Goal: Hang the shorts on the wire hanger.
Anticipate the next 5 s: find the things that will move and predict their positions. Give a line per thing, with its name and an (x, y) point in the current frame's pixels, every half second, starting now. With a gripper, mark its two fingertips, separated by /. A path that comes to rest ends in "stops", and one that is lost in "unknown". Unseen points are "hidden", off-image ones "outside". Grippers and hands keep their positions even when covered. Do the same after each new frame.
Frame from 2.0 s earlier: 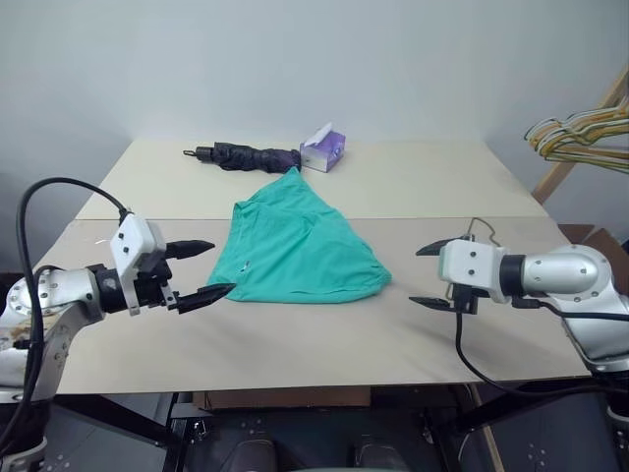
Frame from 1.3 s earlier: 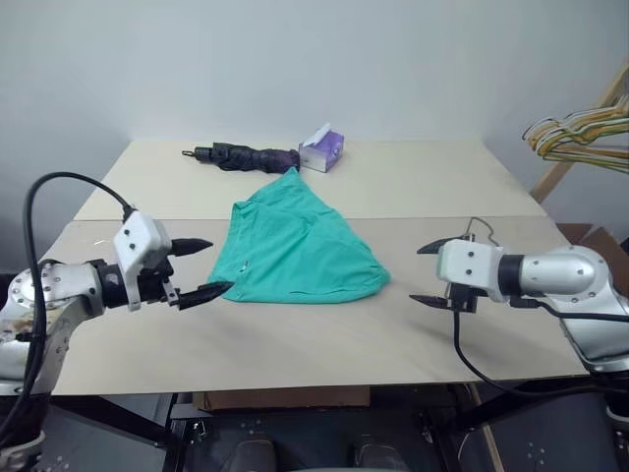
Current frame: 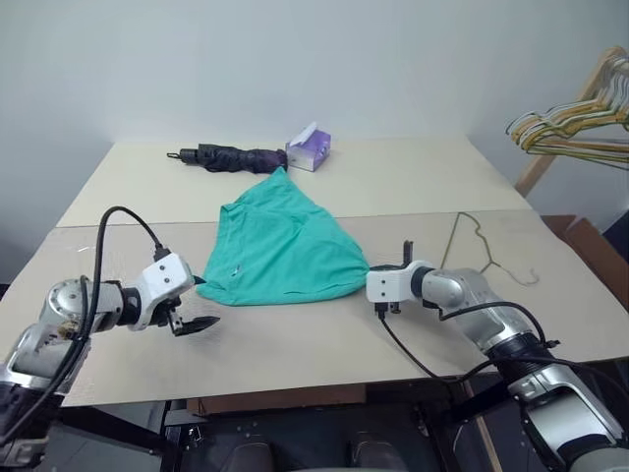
teal shorts: (278, 248) (276, 249) (275, 247) (274, 270) (275, 163) (274, 161) (273, 260) (268, 276) (263, 282) (254, 286) (245, 290)
green wire hanger: (473, 259) (470, 257) (466, 255) (469, 256) (476, 256) (460, 253) (465, 254) (473, 259) (470, 261) (464, 261) (457, 262)
left gripper: (206, 282)/(220, 319) (219, 274)/(231, 308) (217, 287)/(220, 297) (181, 314)/(183, 319) (165, 106)/(165, 112) (166, 156)/(166, 161) (180, 330)/(180, 335) (182, 342)/(182, 356) (206, 281)/(204, 333) (231, 262)/(233, 313) (257, 243)/(261, 293)
right gripper: (368, 269)/(368, 275) (367, 270)/(367, 276) (368, 270)/(368, 276) (366, 314)/(369, 320) (374, 133)/(374, 140) (375, 160)/(375, 166) (353, 293)/(356, 299) (363, 297)/(364, 310) (376, 254)/(369, 294) (405, 257)/(394, 288) (434, 259)/(418, 283)

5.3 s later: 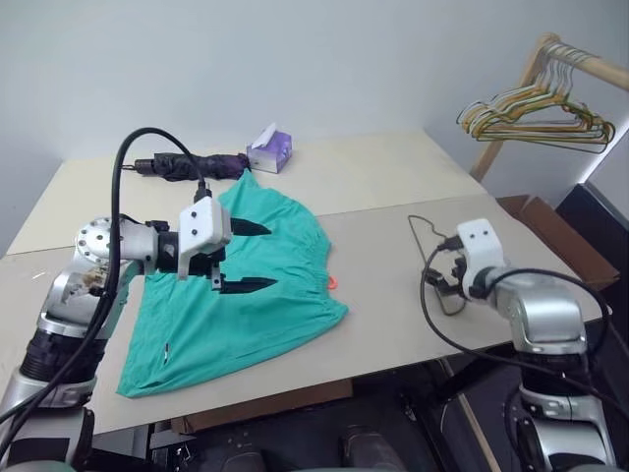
teal shorts: (239, 292) (243, 291) (244, 290) (250, 286) (259, 283) (264, 282) stops
green wire hanger: (453, 263) (450, 263) (442, 263) (381, 202) (309, 162) (284, 164) (280, 168) (261, 159) (249, 156) (251, 156) (256, 158)
left gripper: (272, 232)/(278, 281) (275, 225)/(283, 274) (271, 221)/(284, 270) (276, 187)/(285, 198) (274, 157)/(280, 163) (260, 154)/(263, 160) (258, 158)/(260, 163) (236, 145)/(238, 150) (217, 143)/(219, 149) (217, 145)/(220, 151) (222, 147)/(225, 153)
right gripper: (451, 261)/(433, 279) (442, 269)/(430, 281) (431, 281)/(427, 285) (386, 240)/(382, 243) (333, 220)/(330, 223) (315, 223)/(312, 227) (313, 220)/(304, 230) (346, 207)/(326, 239) (329, 241)/(320, 268) (314, 255)/(311, 273) (305, 261)/(302, 270)

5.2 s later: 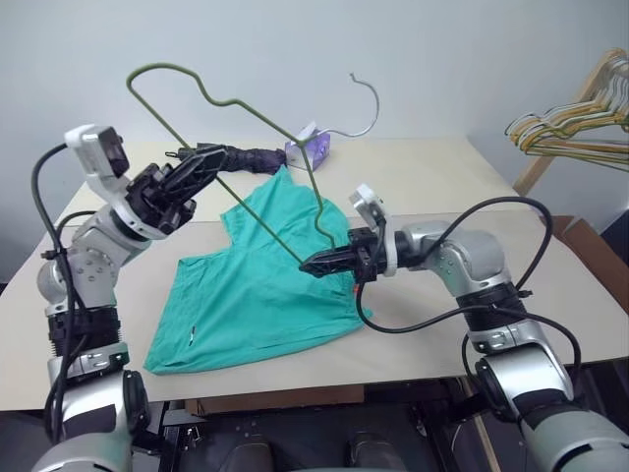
teal shorts: (265, 282) (265, 282) (265, 282) (265, 282) (259, 283) (252, 286) (250, 287) (260, 279) (278, 265) (278, 258) (243, 273)
green wire hanger: (258, 158) (339, 98) (423, 265) (420, 298) (386, 286) (367, 287) (354, 284) (351, 261) (364, 224) (338, 200) (267, 214)
left gripper: (224, 147)/(227, 153) (258, 235)/(267, 253) (261, 280)/(271, 316) (265, 284)/(275, 321) (265, 285)/(275, 322) (267, 286)/(277, 324) (270, 289)/(281, 325) (271, 288)/(282, 324) (274, 285)/(285, 321) (261, 235)/(273, 275) (224, 134)/(232, 183)
right gripper: (301, 264)/(299, 268) (332, 225)/(330, 230) (425, 325)/(424, 329) (425, 360)/(425, 364) (404, 353)/(404, 357) (401, 353)/(402, 357) (393, 345)/(394, 348) (384, 316)/(385, 320) (379, 281)/(379, 285) (361, 253)/(361, 257) (325, 248)/(324, 252)

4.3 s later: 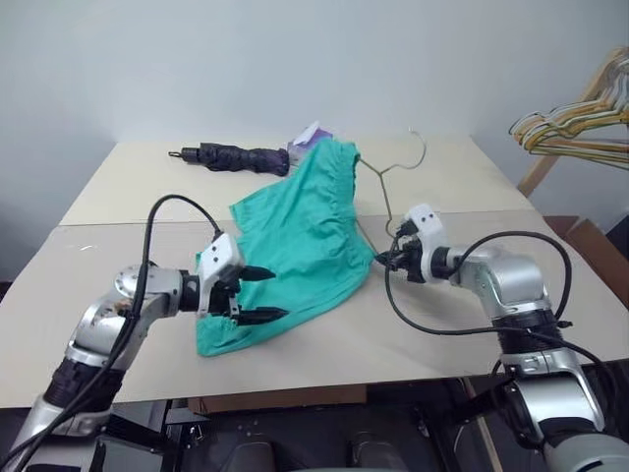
teal shorts: (292, 252) (257, 267) (242, 275) (242, 277) (242, 277) (242, 277) (241, 277) (241, 275) (240, 269) (240, 265) (247, 264)
green wire hanger: (366, 194) (295, 208) (265, 224) (263, 231) (262, 232) (261, 229) (260, 230) (258, 226) (261, 198) (260, 189) (255, 194)
left gripper: (276, 275)/(290, 312) (239, 174)/(249, 220) (229, 169)/(225, 212) (229, 206)/(225, 228) (228, 215)/(229, 226) (228, 210)/(227, 232) (226, 216)/(228, 231) (225, 218)/(228, 227) (225, 194)/(228, 200) (223, 186)/(226, 192) (217, 191)/(220, 197)
right gripper: (375, 256)/(375, 260) (340, 250)/(339, 254) (326, 254)/(325, 258) (327, 259)/(326, 263) (328, 260)/(327, 264) (327, 255)/(325, 262) (328, 247)/(323, 261) (351, 225)/(339, 253) (349, 237)/(332, 263) (322, 247)/(316, 255) (329, 240)/(326, 244)

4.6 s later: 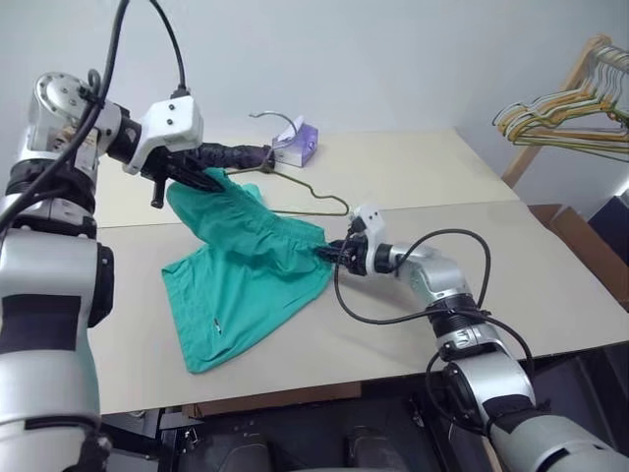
teal shorts: (240, 265) (249, 264) (259, 263) (272, 256) (284, 252) (286, 252) (286, 253) (283, 253) (287, 249) (293, 242) (379, 220)
green wire hanger: (259, 188) (254, 195) (248, 203) (252, 203) (272, 195) (278, 199) (277, 200) (275, 202) (278, 198) (305, 183) (442, 146)
left gripper: (222, 185)/(225, 191) (216, 192)/(219, 198) (210, 199)/(213, 206) (215, 200)/(218, 207) (235, 195)/(238, 201) (242, 198)/(245, 204) (241, 197)/(244, 203) (241, 201)/(244, 206) (247, 177)/(253, 198) (244, 137)/(253, 184) (256, 109)/(275, 159)
right gripper: (316, 248)/(313, 252) (332, 238)/(329, 242) (348, 228)/(345, 232) (355, 206)/(351, 210) (339, 190)/(337, 195) (336, 192)/(334, 200) (345, 195)/(335, 217) (338, 198)/(327, 216) (333, 210)/(329, 216) (357, 211)/(353, 216) (446, 192)/(445, 197)

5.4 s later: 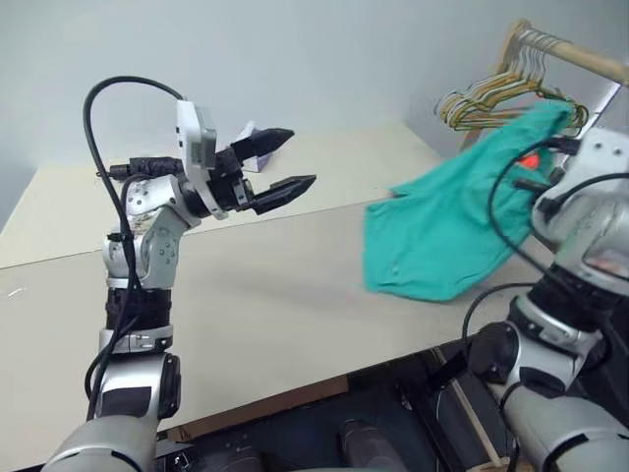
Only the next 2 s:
teal shorts: (462, 216) (545, 234) (550, 233) (548, 236) (548, 250)
left gripper: (295, 133)/(316, 177) (302, 136)/(323, 186) (303, 129)/(321, 182) (303, 136)/(319, 189) (301, 140)/(317, 194)
right gripper: (517, 180)/(514, 185) (604, 147)/(602, 152) outside outside outside

